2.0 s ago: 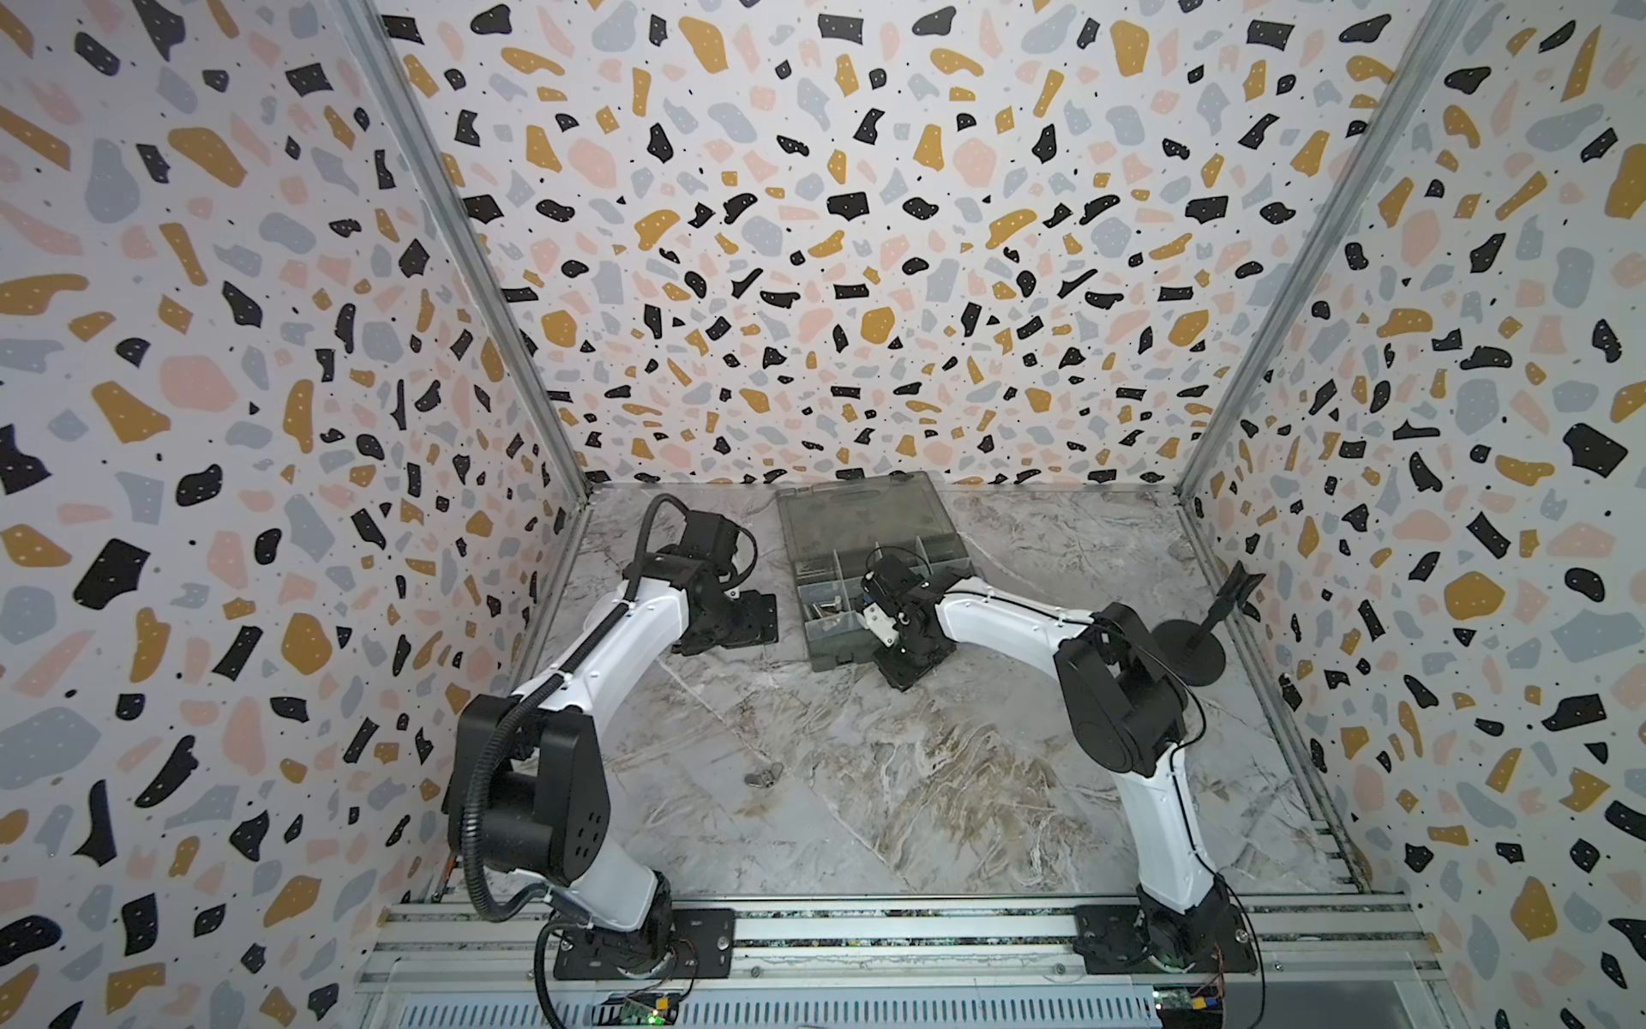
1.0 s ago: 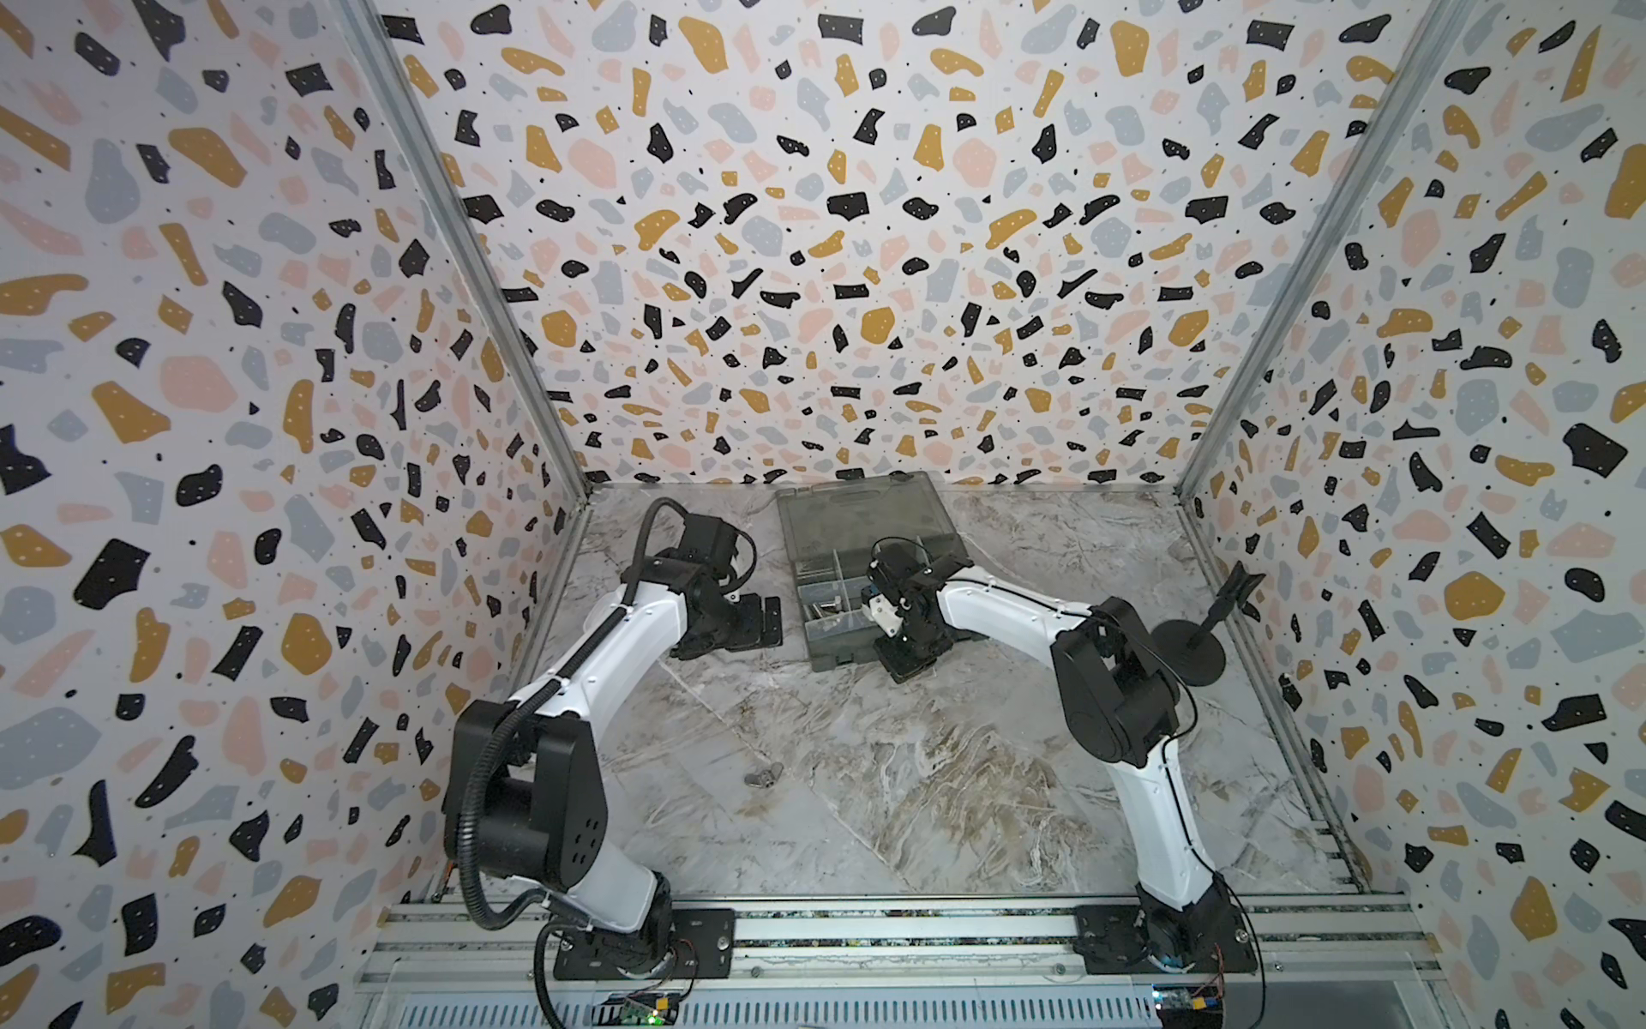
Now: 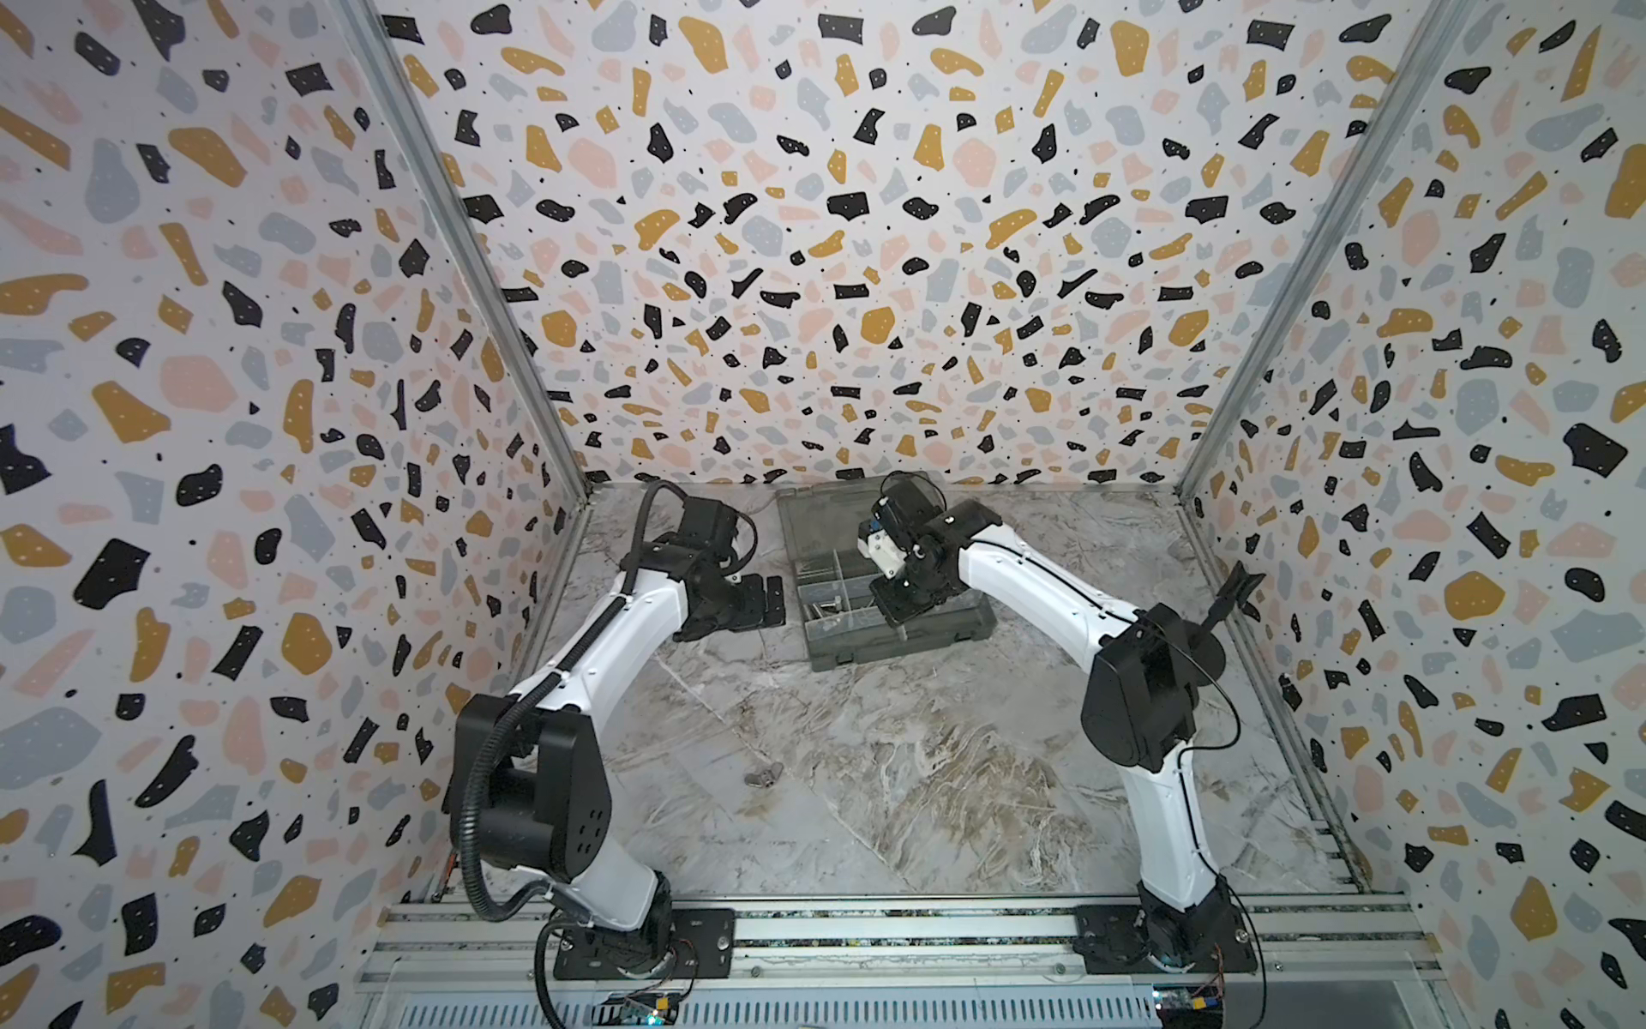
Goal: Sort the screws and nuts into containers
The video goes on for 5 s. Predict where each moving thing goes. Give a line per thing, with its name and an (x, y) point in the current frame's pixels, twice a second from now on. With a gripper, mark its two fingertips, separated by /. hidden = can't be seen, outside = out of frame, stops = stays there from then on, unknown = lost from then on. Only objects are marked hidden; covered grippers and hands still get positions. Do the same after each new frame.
left gripper: (782, 581)/(784, 623) (785, 568)/(788, 607) (786, 561)/(789, 602) (788, 609)/(790, 651) (810, 725)/(807, 770) (806, 742)/(800, 788) (813, 747)/(807, 790) (813, 755)/(806, 790) (813, 764)/(805, 790) (851, 704)/(844, 724) (890, 645)/(882, 659)
right gripper: (890, 623)/(877, 602) (890, 592)/(880, 574) (886, 598)/(874, 580) (898, 616)/(880, 600) (929, 679)/(908, 662) (960, 705)/(936, 685) (972, 713)/(947, 692) (973, 715)/(948, 695) (975, 718)/(949, 697) (986, 710)/(963, 689) (998, 701)/(977, 681)

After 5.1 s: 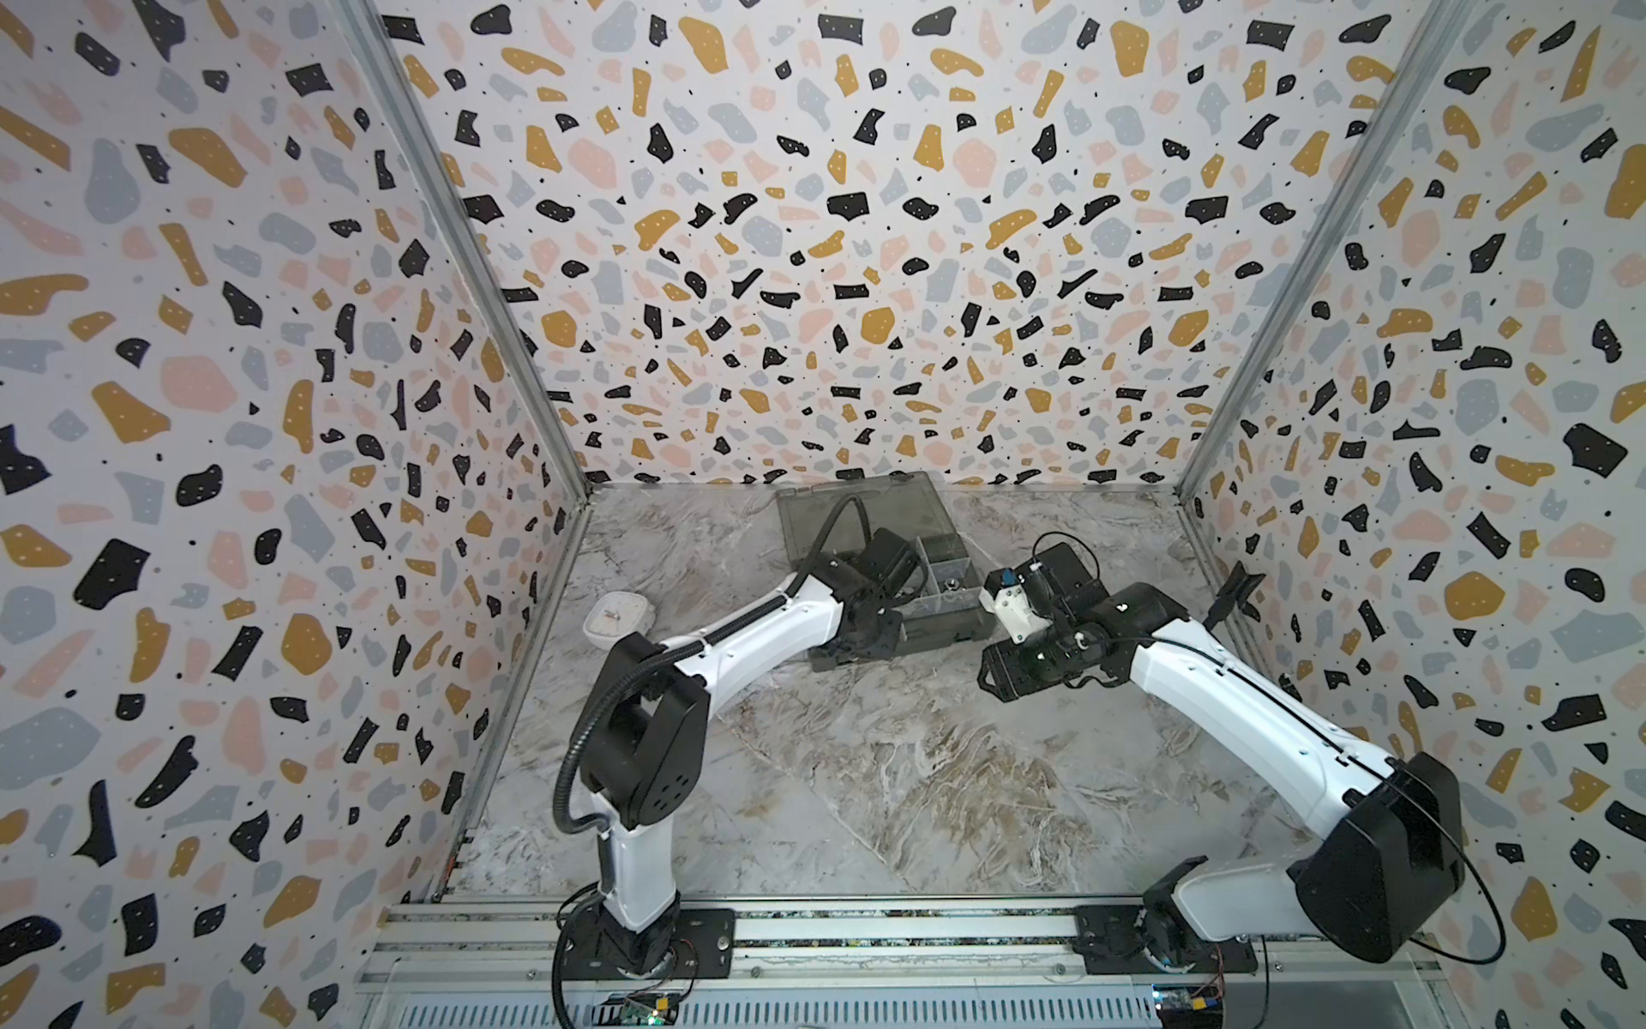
left gripper: (898, 633)/(890, 646) (913, 605)/(906, 618) (928, 577)/(922, 590) (952, 547)/(949, 581) (752, 524)/(769, 565) (702, 588)/(716, 624) (697, 608)/(715, 649) (694, 623)/(717, 669) (692, 633)/(716, 678) (683, 638)/(709, 681) (651, 623)/(682, 666)
right gripper: (1000, 700)/(980, 679) (1011, 695)/(992, 675) (1022, 691)/(1003, 671) (1024, 689)/(1006, 669) (1028, 637)/(1020, 597) (1064, 653)/(1064, 609) (1069, 670)/(1072, 625) stops

